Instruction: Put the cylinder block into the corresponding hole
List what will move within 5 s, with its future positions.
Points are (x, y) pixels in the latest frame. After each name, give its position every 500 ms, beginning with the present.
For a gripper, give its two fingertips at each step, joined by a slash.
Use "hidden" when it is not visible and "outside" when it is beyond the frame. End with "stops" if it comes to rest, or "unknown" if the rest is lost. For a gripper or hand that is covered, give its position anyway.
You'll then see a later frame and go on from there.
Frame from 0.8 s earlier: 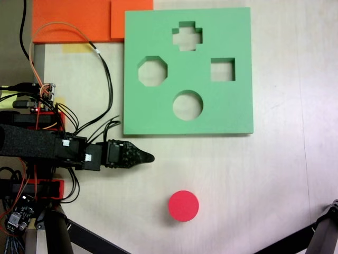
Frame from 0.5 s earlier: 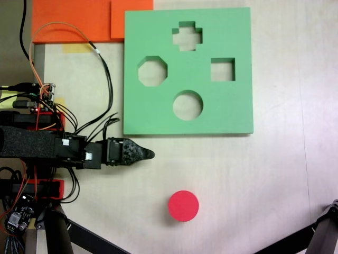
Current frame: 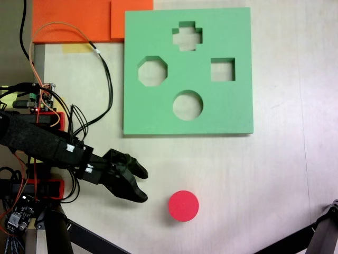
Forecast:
red cylinder block: (183, 206) (183, 206) (183, 206) (183, 206) (183, 206) (184, 199) (186, 165) (189, 130) (190, 102) (186, 101) (187, 101)
black robot gripper: (146, 177)/(146, 199) (155, 166)/(151, 195) (166, 171)/(155, 203) (176, 176)/(159, 212) (188, 183)/(166, 220) (197, 183)/(177, 219) (196, 148)/(187, 184) (196, 114)/(197, 150) (194, 85)/(204, 122) (190, 84)/(200, 120) (191, 84)/(201, 120)

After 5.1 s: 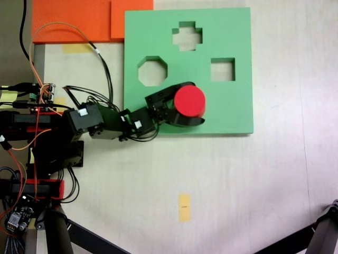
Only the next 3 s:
black robot gripper: (194, 84)/(204, 121) (189, 84)/(200, 119) (180, 83)/(191, 118) (163, 80)/(173, 116) (160, 105)/(166, 130) (157, 131)/(160, 144) (154, 157)/(154, 158)

